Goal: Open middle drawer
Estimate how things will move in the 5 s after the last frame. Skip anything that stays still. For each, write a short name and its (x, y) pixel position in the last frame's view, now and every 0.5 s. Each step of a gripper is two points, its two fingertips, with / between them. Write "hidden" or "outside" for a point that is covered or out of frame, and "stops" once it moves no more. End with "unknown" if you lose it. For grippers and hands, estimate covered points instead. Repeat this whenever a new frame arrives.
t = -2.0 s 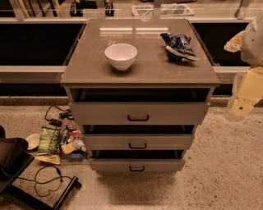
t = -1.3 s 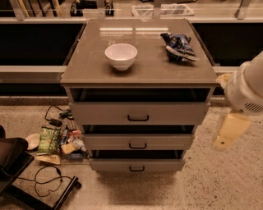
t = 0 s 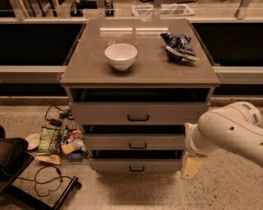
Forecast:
robot gripper: (186, 124)/(185, 178) (177, 131)/(177, 183) (169, 136)/(170, 184) (164, 137)/(165, 181) (164, 132)/(166, 172) (164, 130)/(165, 167) (164, 130)/(163, 163) (164, 138)/(164, 155) (164, 141)/(164, 153) stops

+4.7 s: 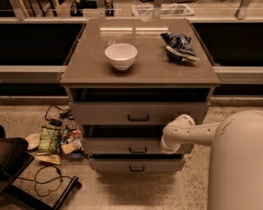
robot gripper: (164, 141)/(164, 153) (164, 141)/(164, 153) (164, 141)/(164, 153) (164, 139)/(164, 157) (165, 133)/(164, 169) (165, 131)/(164, 171) (166, 131)/(163, 169) (167, 135)/(165, 165) (170, 143)/(171, 163) (171, 143)/(172, 164) (170, 143)/(171, 161)

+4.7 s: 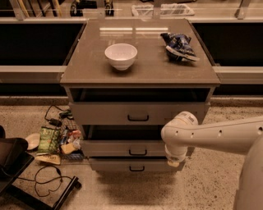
robot gripper: (171, 144)/(172, 164) (170, 142)/(170, 160) (168, 138)/(168, 163) (167, 132)/(168, 170) (167, 133)/(168, 174) (168, 135)/(168, 175) (168, 139)/(168, 169) (169, 145)/(170, 161) (169, 148)/(170, 158) stops

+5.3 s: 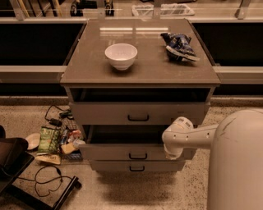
grey drawer with black handle: (138, 144) (138, 144) (138, 144) (138, 144) (138, 144) (138, 144) (138, 144) (138, 147) (138, 150) (138, 153) (138, 154)
robot gripper: (169, 148)/(170, 158) (169, 148)/(170, 158) (169, 148)/(170, 158) (169, 142)/(169, 169) (170, 140)/(169, 173) (170, 140)/(169, 173) (171, 140)/(170, 173) (172, 148)/(172, 172) (173, 156)/(174, 171) (174, 162)/(175, 172) (175, 165)/(176, 175)

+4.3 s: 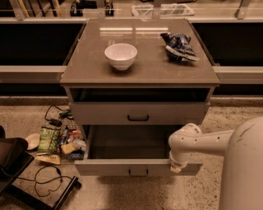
grey drawer with black handle: (138, 152) (138, 154) (138, 155) (138, 156) (138, 157) (138, 157) (138, 157) (138, 157) (138, 158) stops
robot gripper: (174, 161)/(175, 171) (175, 164)/(176, 174) (176, 166)/(177, 177) (176, 168)/(177, 180) (176, 169)/(177, 181) (177, 169)/(177, 181) (177, 170)/(178, 182) (177, 170)/(178, 183) (177, 169)/(178, 185) (178, 160)/(177, 195) (179, 156)/(178, 196)

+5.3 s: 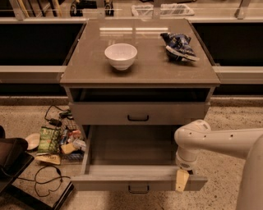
grey drawer with black handle: (138, 160) (138, 160) (138, 160) (138, 160) (138, 160) (138, 164) (138, 167) (138, 170) stops
robot gripper: (179, 153)/(179, 192) (179, 153)/(180, 177) (180, 156)/(181, 170) (181, 159)/(182, 166) (182, 168)/(183, 173) (182, 175)/(183, 179) (181, 181)/(182, 185) (180, 185)/(181, 189) (180, 182)/(180, 189) (180, 174)/(180, 190) (181, 165)/(180, 190)

